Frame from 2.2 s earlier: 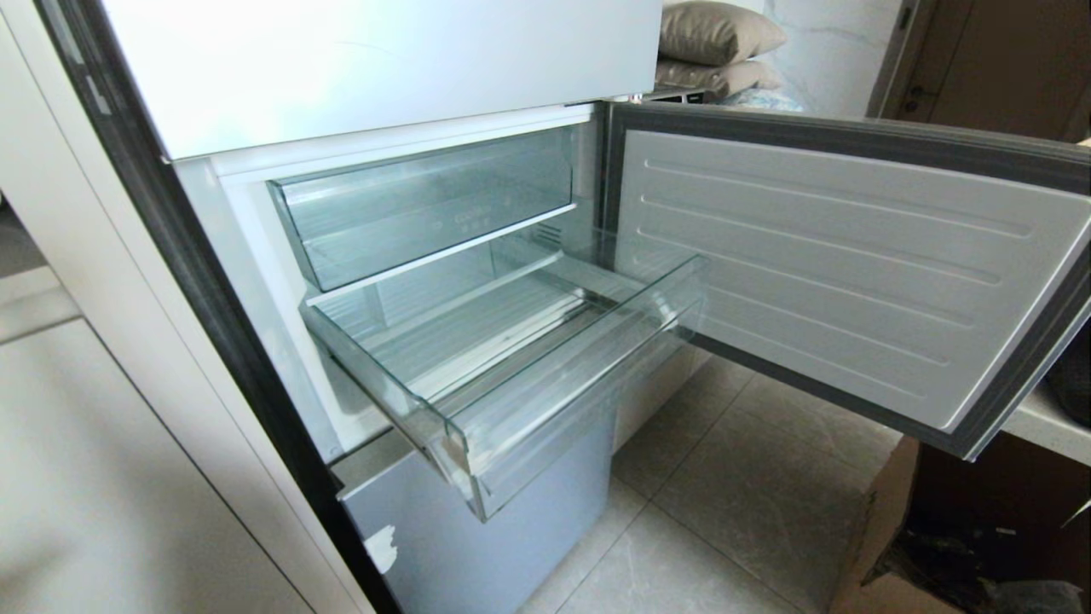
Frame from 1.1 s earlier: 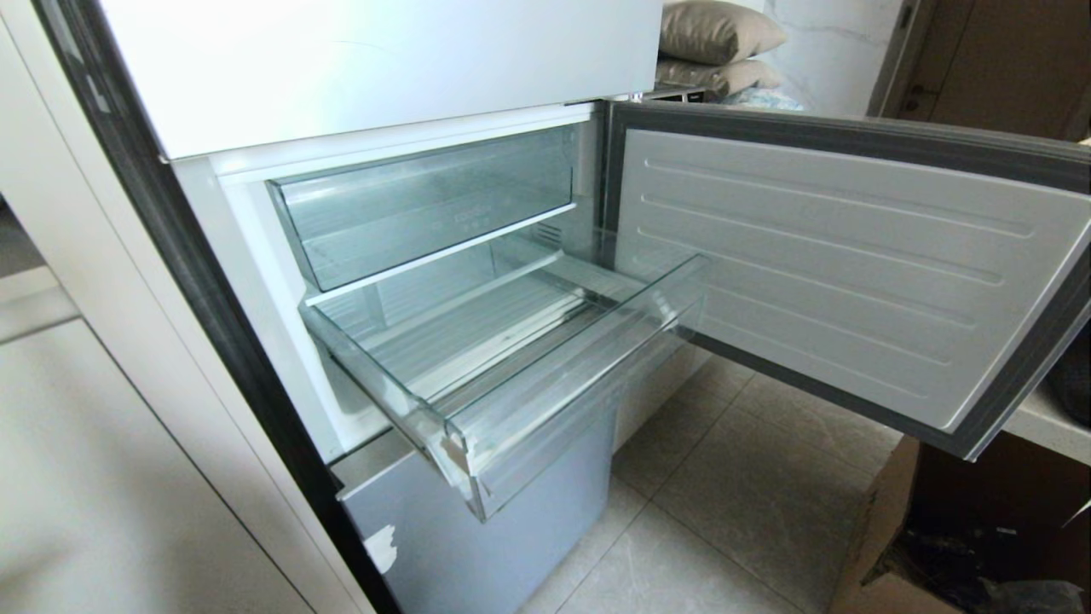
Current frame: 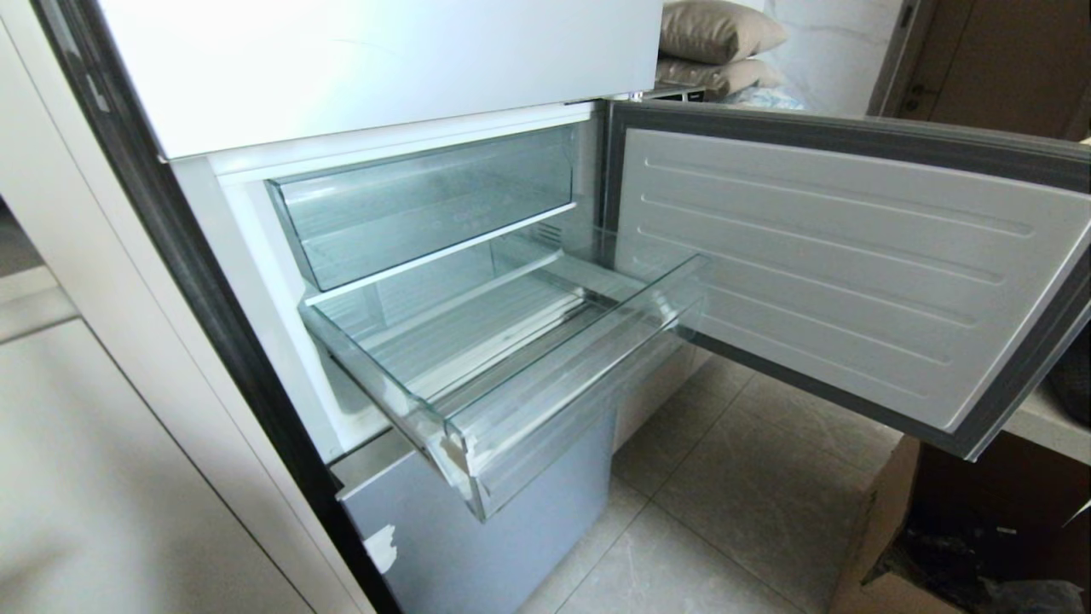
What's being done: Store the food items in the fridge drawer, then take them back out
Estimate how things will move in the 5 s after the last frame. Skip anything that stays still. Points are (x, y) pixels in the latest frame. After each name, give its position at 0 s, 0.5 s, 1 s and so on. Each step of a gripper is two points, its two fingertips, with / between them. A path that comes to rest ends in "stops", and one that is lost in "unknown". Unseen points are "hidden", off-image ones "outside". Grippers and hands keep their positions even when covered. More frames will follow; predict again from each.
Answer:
clear plastic fridge drawer: (508, 350) (508, 350) (508, 350) (508, 350) (508, 350) (508, 350) (508, 350) (512, 349) (569, 351) (733, 364) (825, 379)
fridge door with grey seal: (847, 266) (847, 266) (847, 266) (847, 266) (847, 266) (847, 266) (847, 266) (851, 267) (891, 273) (994, 288) (1048, 297)
robot's right gripper: outside (1034, 347)/outside outside outside outside outside outside outside outside outside (1045, 427)/outside

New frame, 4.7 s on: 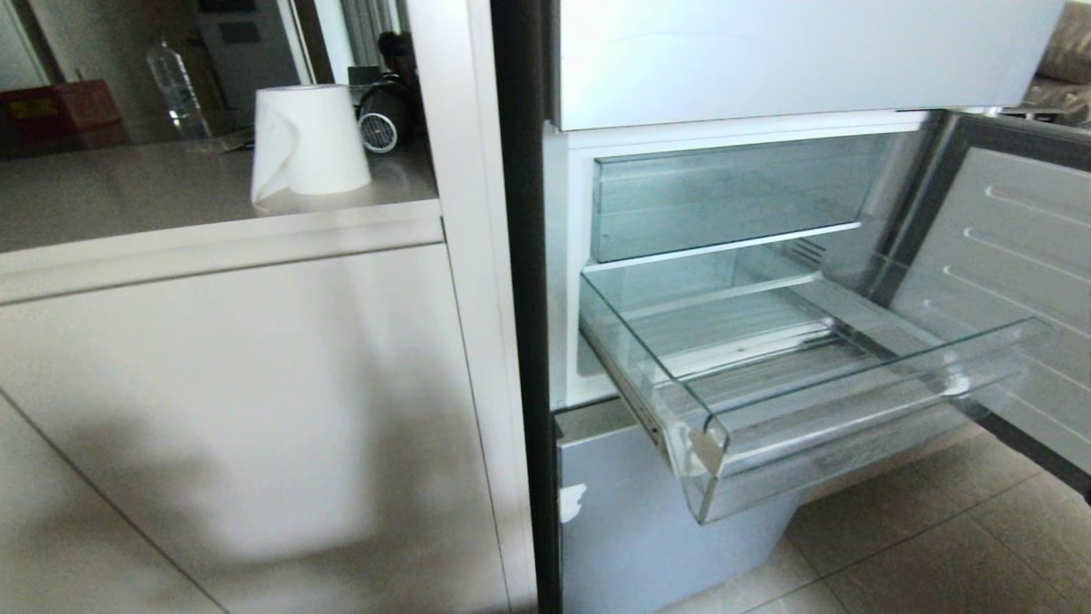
red apple: hidden (1074, 363) (922, 316) (820, 321) (780, 346) (774, 352) (774, 353) (690, 366) (551, 386) (484, 398) (468, 400)
clear plastic fridge drawer: (788, 368) (844, 384) (847, 385) (847, 385) (847, 385) (847, 385) (843, 388) (738, 394) (576, 406) (508, 416) (488, 417)
fridge door with grey seal: (1028, 293) (1058, 298) (1060, 298) (1060, 298) (1060, 298) (1060, 298) (1057, 302) (997, 322) (889, 338) (820, 326) (799, 322)
robot's right gripper: outside (1020, 365)/outside (858, 317)/(920, 317) (767, 323)/(817, 324) (741, 338)/(795, 341) (766, 313)/(813, 316) (990, 355)/(992, 355) outside outside outside outside

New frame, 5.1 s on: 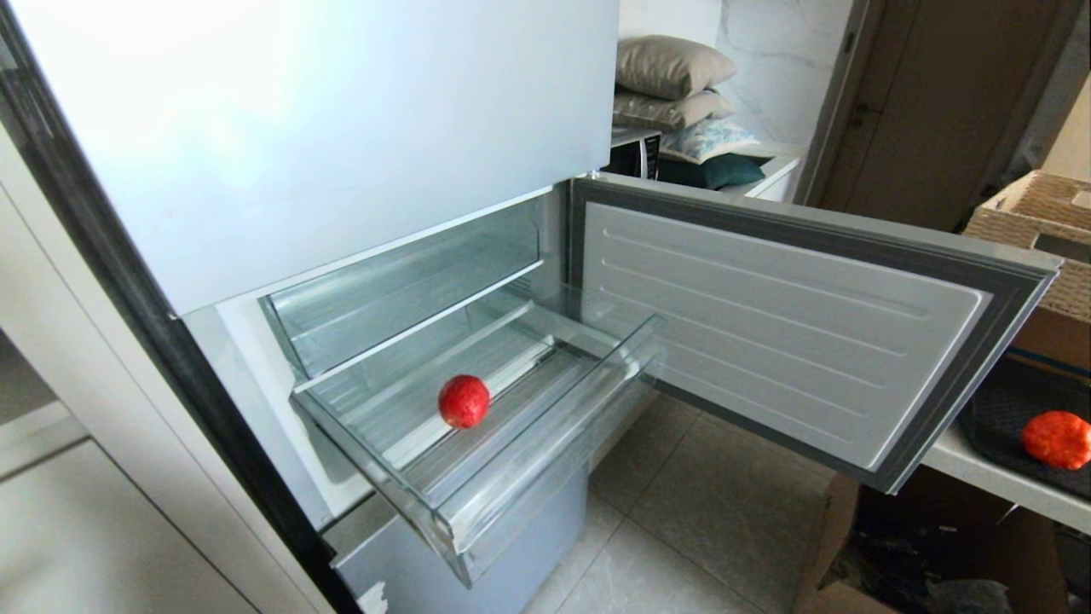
red apple: (464, 401) (464, 401) (464, 401) (464, 401) (464, 401) (464, 401) (464, 401) (467, 400) (519, 397) (644, 396) (780, 423)
orange tangerine: (1059, 438) (1059, 438) (1059, 438) (1059, 438) (1059, 437) (1069, 435) (1089, 435) hidden hidden hidden (1087, 490)
clear plastic fridge drawer: (482, 418) (482, 418) (482, 418) (482, 418) (482, 418) (482, 418) (482, 418) (485, 417) (544, 416) (687, 421) (840, 459)
fridge door with grey seal: (793, 321) (793, 321) (793, 321) (793, 321) (793, 321) (793, 321) (793, 321) (796, 321) (849, 338) (967, 375) (1051, 400)
robot's right gripper: outside outside (1070, 421)/outside (1050, 420)/outside (1033, 427)/outside (1052, 431)/(1089, 444) outside outside outside outside outside

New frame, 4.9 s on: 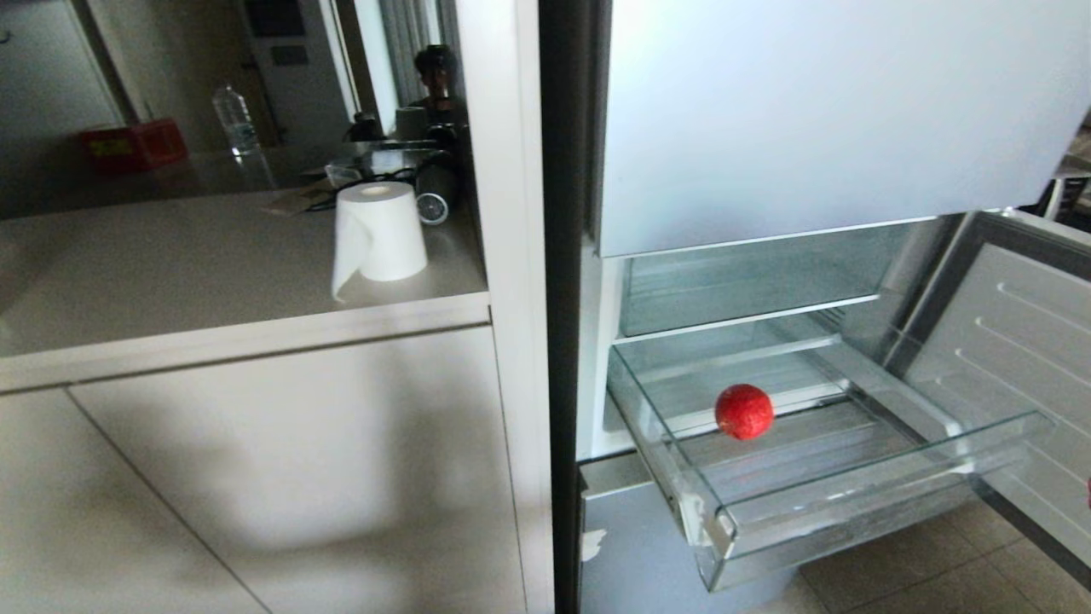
red apple: (743, 411) (873, 454) (880, 455) (880, 455) (880, 455) (880, 455) (880, 455) (874, 450) (862, 436) (842, 407) (822, 379)
orange tangerine: (1089, 495) (1077, 475) (1021, 411) (964, 420) (934, 428) (940, 424) (939, 423) (933, 418) (918, 405) (889, 377) (861, 349)
clear plastic fridge drawer: (806, 447) (926, 488) (932, 489) (932, 489) (932, 489) (932, 489) (932, 489) (927, 482) (917, 465) (901, 438) (886, 410)
fridge door with grey seal: (1038, 392) (1084, 418) stops
robot's right gripper: outside (1062, 472)/outside (995, 409)/(1044, 414) (948, 419)/(992, 427) (921, 412)/(985, 428) (1050, 405)/(1053, 406) outside outside (1034, 522)/(1036, 523) (916, 424)/(917, 425) (900, 431)/(901, 432)

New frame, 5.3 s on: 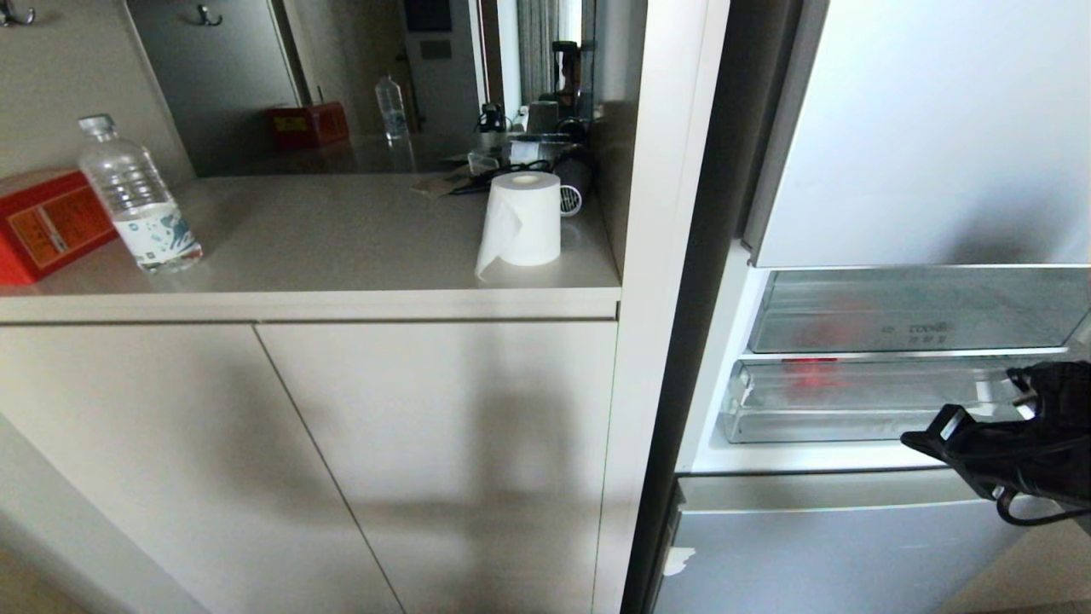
red apple: (811, 363) (811, 363) (810, 362) (810, 362) (810, 362) (810, 362) (791, 358) (684, 338) (554, 338) (464, 341) (459, 343)
orange tangerine: (846, 334) (845, 334) (842, 331) (842, 331) (842, 331) (842, 331) (820, 326) (699, 307) (565, 306) (472, 308) (465, 310)
clear plastic fridge drawer: (878, 396) (876, 394) (871, 391) (871, 391) (871, 391) (871, 391) (851, 384) (727, 359) (588, 355) (492, 356) (486, 358)
fridge door with grey seal: (1088, 421) (1088, 421) (1088, 421) (1088, 421) (1088, 421) (1088, 421) (1078, 428) (1021, 383) (927, 359) (860, 344) (854, 343)
robot's right gripper: (908, 441)/(910, 442) (890, 422)/(891, 423) (885, 425)/(886, 426) (998, 453)/(999, 454) (1087, 554)/(1089, 553) outside outside stops

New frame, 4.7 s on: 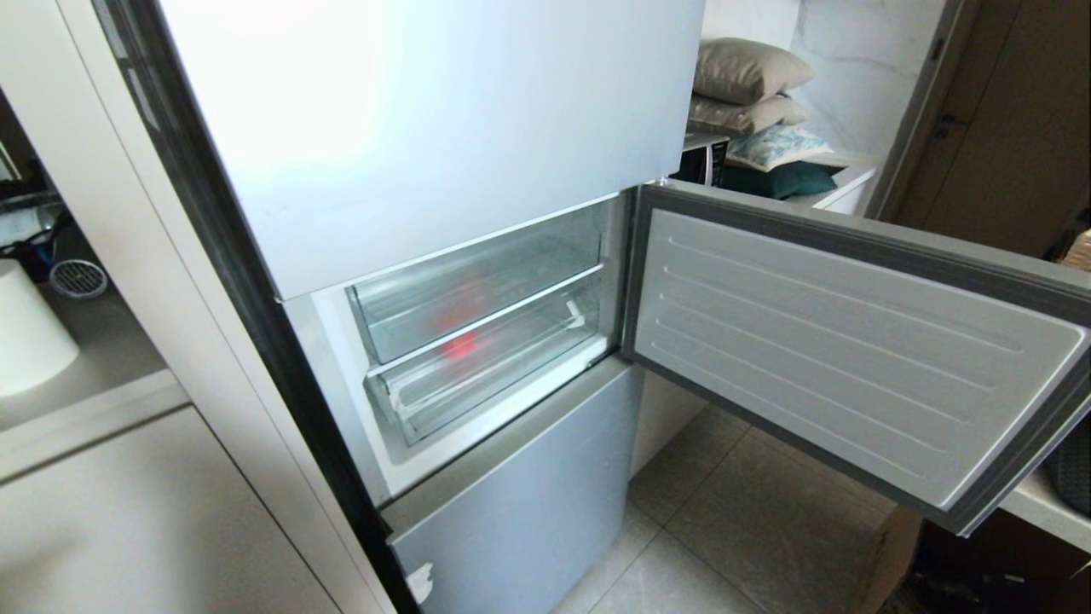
fridge door with grey seal: (854, 343) (854, 343) (854, 343) (854, 343) (854, 343) (854, 343) (855, 350) (856, 364) (840, 388) (823, 412) (813, 426)
robot's right gripper: outside outside outside outside outside outside outside outside outside outside (886, 334)/(887, 335)

